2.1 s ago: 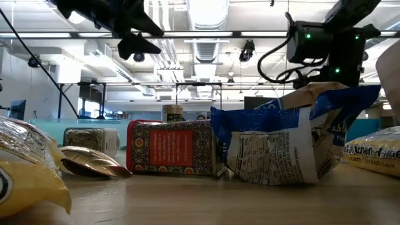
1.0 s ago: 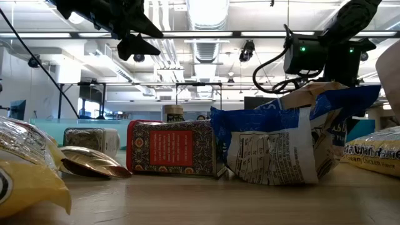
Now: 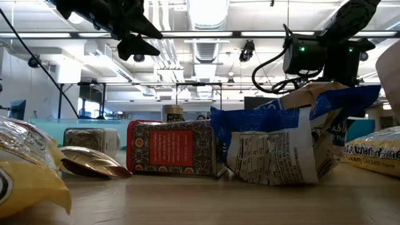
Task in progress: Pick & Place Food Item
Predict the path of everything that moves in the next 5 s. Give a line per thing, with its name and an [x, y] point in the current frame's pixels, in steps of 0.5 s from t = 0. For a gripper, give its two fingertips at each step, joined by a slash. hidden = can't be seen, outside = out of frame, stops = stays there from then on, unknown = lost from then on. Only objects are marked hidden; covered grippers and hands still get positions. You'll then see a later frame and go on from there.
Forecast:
slender metal spoon: hidden hidden hidden hidden [275, 74] [257, 71] [240, 67] [232, 66] stops
robot's left gripper: [160, 54]/[161, 38] [159, 54]/[161, 38] [165, 63]/[170, 45] [181, 69]/[189, 49] [190, 52]/[194, 27] [195, 67]/[198, 38] [198, 75]/[202, 46] [198, 73]/[203, 44] [200, 62]/[201, 57] [199, 60]/[199, 60] [199, 62]/[199, 62]
robot's right gripper: [332, 155]/[332, 155] [334, 146]/[335, 146] [313, 121]/[314, 121] [279, 86]/[279, 86] [267, 75]/[267, 75] [242, 80]/[242, 80] [230, 67]/[230, 67] [226, 66]/[226, 66] stops

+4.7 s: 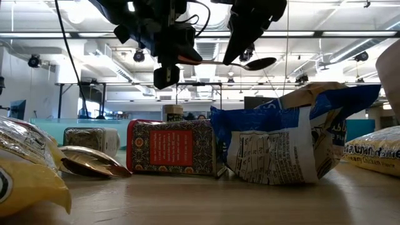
slender metal spoon: [230, 64] [230, 64] [202, 59] [146, 74] [122, 99] [108, 119] [104, 127] hidden hidden hidden hidden
robot's left gripper: [199, 62]/[199, 62] [198, 63]/[198, 63] [172, 55]/[172, 55] [122, 70]/[122, 70] [94, 94]/[94, 94] [89, 112]/[89, 112] [90, 123]/[90, 123] [81, 137]/[81, 137] [81, 139]/[81, 139] [81, 140]/[81, 140] [81, 147]/[81, 147]
robot's right gripper: [226, 64]/[226, 64] [225, 63]/[224, 64] [226, 60]/[227, 61] [241, 75]/[240, 73] [253, 92]/[251, 88] [256, 97]/[254, 92] [259, 103]/[257, 97] [258, 103]/[256, 97] [255, 101]/[253, 96] stops

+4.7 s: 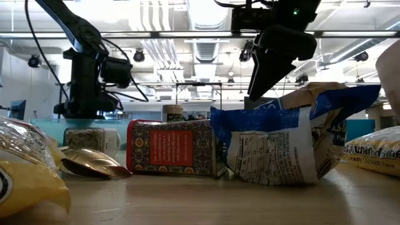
robot's left gripper: [79, 145]/[79, 145] [82, 146]/[83, 146] [85, 141]/[91, 141] [96, 127]/[103, 127] [147, 81]/[153, 73] [175, 36]/[176, 24] stops
robot's right gripper: [252, 100]/[250, 95] [252, 100]/[251, 95] [252, 100]/[251, 95] [277, 98]/[280, 94] [377, 93]/[384, 87] outside outside outside outside outside outside

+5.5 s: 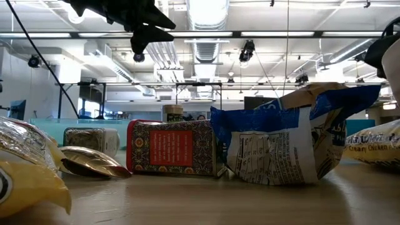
yellow ramen packet: [380, 144] [381, 129] [356, 90] [325, 61] [314, 73] [311, 100] hidden hidden hidden hidden hidden
robot's left gripper: [174, 39]/[174, 28] [173, 40]/[174, 29] [172, 41]/[173, 30] [165, 52]/[166, 41] [169, 39]/[170, 28] stops
robot's right gripper: outside [392, 105]/[392, 105] [355, 47]/[355, 47] [313, 29]/[313, 29] [318, 49]/[318, 49] [309, 74]/[309, 74] [309, 95]/[309, 95] [319, 111]/[319, 111] [318, 123]/[318, 123] [313, 131]/[313, 131] [313, 136]/[313, 136]

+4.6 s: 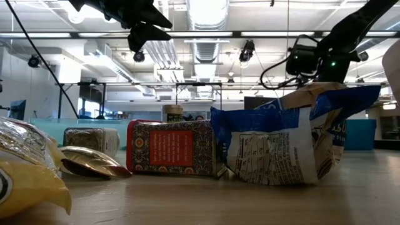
robot's left gripper: [170, 38]/[171, 27] [170, 38]/[171, 27] [170, 38]/[171, 27] [170, 38]/[171, 27] [170, 41]/[172, 31] [165, 49]/[167, 40] [164, 51]/[165, 42] stops
robot's right gripper: [313, 133]/[313, 133] [312, 137]/[313, 137] [304, 133]/[315, 133] [303, 114]/[314, 115] [287, 104]/[293, 108] [276, 118]/[280, 117] [275, 125]/[274, 123] [274, 135]/[274, 134] [272, 156]/[273, 152] [271, 151]/[271, 150] [267, 131]/[267, 131]

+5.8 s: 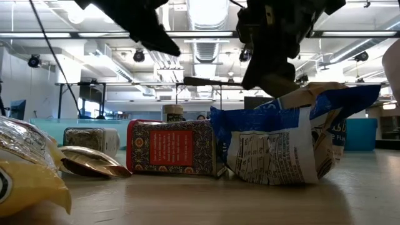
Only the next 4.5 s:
large dark metal spoon: [247, 85] [241, 70] [234, 67] [232, 61] [231, 58] [229, 59] [218, 67] [195, 55] [148, 66] [120, 104]
robot's left gripper: [180, 55]/[178, 52] [195, 62]/[188, 66] [198, 56]/[190, 61] [198, 56]/[192, 60] [196, 58]/[191, 61] [187, 66]/[187, 66] [176, 73]/[176, 73] [159, 56]/[159, 56] [117, 60]/[117, 60] [91, 100]/[91, 100]
robot's right gripper: [244, 86]/[245, 87] [233, 71]/[234, 72] [226, 69]/[226, 70] [220, 60]/[221, 61] [220, 58]/[220, 59] [218, 59]/[218, 60] [215, 56]/[218, 64] [205, 36]/[212, 51] [214, 36]/[221, 49] [235, 58]/[241, 69]

